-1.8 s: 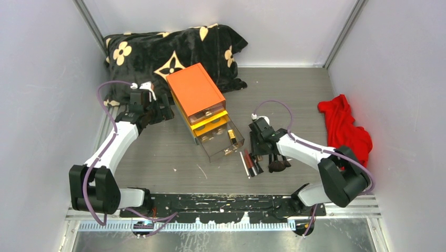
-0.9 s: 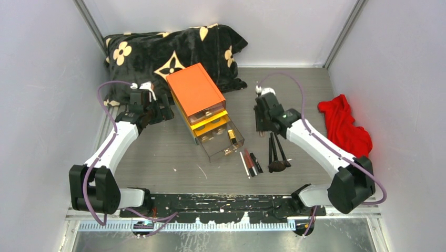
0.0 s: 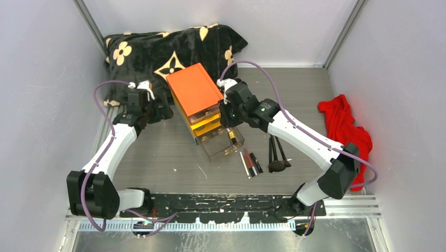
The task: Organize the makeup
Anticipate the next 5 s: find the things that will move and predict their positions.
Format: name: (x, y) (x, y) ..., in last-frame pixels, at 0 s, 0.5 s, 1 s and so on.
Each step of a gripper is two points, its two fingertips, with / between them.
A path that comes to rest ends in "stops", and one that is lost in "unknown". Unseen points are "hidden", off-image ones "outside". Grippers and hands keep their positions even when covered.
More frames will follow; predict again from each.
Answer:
beige foundation tube: (227, 126) (221, 137) (225, 139) stops
robot's right gripper: (222, 122)/(226, 120) (217, 138)/(221, 136) (215, 141)/(227, 136) (232, 124)/(246, 119) (254, 153)/(267, 150) (253, 164)/(264, 161) (252, 161)/(263, 159) (251, 160)/(263, 159) (251, 160)/(265, 159) (252, 156)/(267, 156) (256, 156)/(275, 156)

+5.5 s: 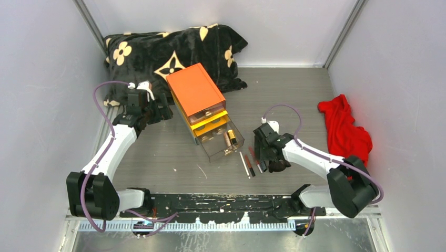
dark grey makeup tube: (261, 162) (263, 162) (262, 159) (258, 147) (245, 122) (228, 137) (221, 141) stops
robot's left gripper: (152, 117)/(171, 112) (152, 117)/(171, 112) (152, 117)/(171, 112) (152, 117)/(171, 112) (152, 118)/(172, 113) (152, 118)/(172, 113) (152, 118)/(172, 113) (151, 116)/(171, 111) (151, 104)/(170, 99) (145, 104)/(163, 97) (147, 100)/(165, 93)
robot's right gripper: (259, 157)/(273, 157) (258, 158)/(271, 157) (261, 153)/(261, 153) (261, 145)/(262, 145) (242, 117)/(245, 116) (224, 130)/(226, 129) (213, 137)/(222, 134) (220, 131)/(228, 128) (244, 140)/(244, 140) (248, 150)/(248, 150) (240, 150)/(240, 150)

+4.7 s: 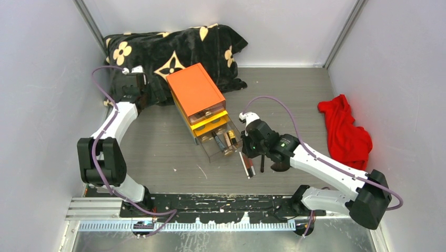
beige foundation tube: (227, 140) (227, 140) (227, 140) (227, 140) (227, 140) (227, 140) (224, 135) (220, 129) hidden hidden hidden
dark grey makeup tube: (219, 141) (219, 141) (219, 141) (219, 141) (219, 141) (219, 141) (216, 137) (213, 132) hidden hidden hidden
wide clear drawer: (220, 139) (220, 139) (220, 139) (220, 139) (220, 139) (220, 139) (216, 135) (212, 130) (208, 124) stops
robot's left gripper: (145, 102)/(164, 95) (143, 81)/(161, 74) (169, 78)/(188, 75) (180, 81)/(192, 81) (191, 85)/(192, 85) stops
robot's right gripper: (243, 150)/(243, 150) (238, 150)/(238, 150) (237, 150)/(237, 150) (238, 151)/(238, 151) (238, 152)/(238, 152) (237, 152)/(237, 152) (232, 142)/(232, 141) (227, 135)/(227, 135) (222, 122)/(223, 122) (220, 126)/(221, 126) (229, 122)/(239, 119)

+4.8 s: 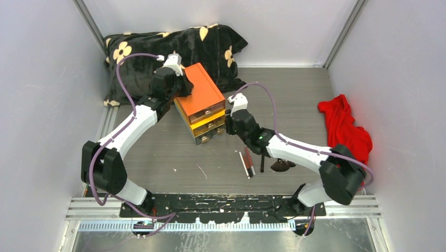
small clear drawer: (217, 127) (217, 127) (217, 127) (217, 127) (217, 127) (217, 127) (217, 128) (218, 130) (223, 136) (226, 140) (226, 140)
robot's left gripper: (191, 85)/(193, 85) (188, 85)/(197, 85) (183, 85)/(201, 85) (183, 84)/(202, 85) (183, 84)/(202, 84) (183, 83)/(201, 83) (191, 84)/(191, 84) (194, 81)/(194, 81) (194, 80)/(195, 80) (194, 80)/(195, 80) (188, 78)/(206, 78)
robot's right gripper: (226, 121)/(231, 119) (233, 138)/(248, 133) (224, 136)/(237, 130) (217, 133)/(229, 127) (214, 133)/(226, 128) (216, 131)/(223, 128) (216, 131)/(223, 128) (220, 136)/(227, 133) (227, 146)/(234, 143) (231, 152)/(240, 148) (231, 150)/(246, 143)

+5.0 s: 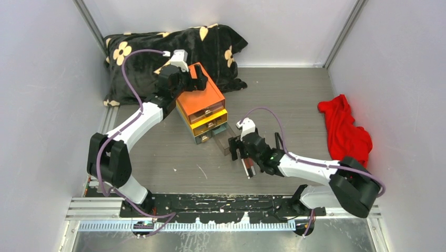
red lip gloss with silver cap: (249, 161) (249, 161) (249, 161) (249, 161) (249, 161) (251, 160) (254, 158) (243, 136) (232, 142) (227, 143) (226, 142)
robot's left gripper: (187, 78)/(206, 78) (185, 80)/(204, 80) (183, 83)/(203, 84) (182, 86)/(202, 86) (182, 86)/(201, 87) (182, 86)/(201, 87) (181, 87)/(201, 87) (181, 87)/(200, 88) (180, 88)/(200, 89) stops
robot's right gripper: (231, 148)/(246, 141) (241, 141)/(257, 136) (258, 144)/(268, 143) (259, 156)/(268, 156) (251, 158)/(260, 157) (250, 161)/(257, 160) (255, 158)/(256, 157) (242, 134)/(244, 133) (230, 143)/(231, 143) (225, 143)/(227, 143) (224, 141)/(225, 141)

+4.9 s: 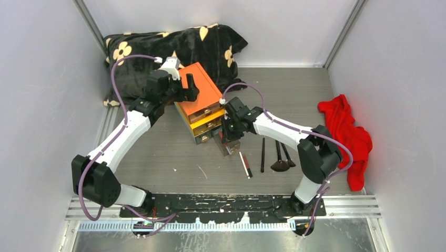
red-brown lip gloss with black cap: (248, 166) (248, 166) (248, 166) (248, 166) (248, 166) (248, 166) (251, 165) (243, 148) (234, 140) (228, 141) (227, 141)
robot's left gripper: (178, 89)/(198, 90) (177, 89)/(197, 90) (177, 89)/(197, 90) (177, 89)/(197, 90) (177, 89)/(196, 90) (176, 90)/(195, 90) (175, 90)/(195, 90) (174, 90)/(194, 90) (174, 90)/(194, 91) (172, 97)/(192, 97) (172, 97)/(192, 97)
robot's right gripper: (224, 142)/(226, 141) (222, 141)/(229, 139) (224, 130)/(234, 128) (247, 151)/(256, 149) (249, 159)/(258, 157) (247, 162)/(256, 160) (251, 162)/(252, 162) (244, 146)/(246, 145) (232, 143)/(234, 142) (225, 137)/(227, 136) (221, 137)/(234, 131)

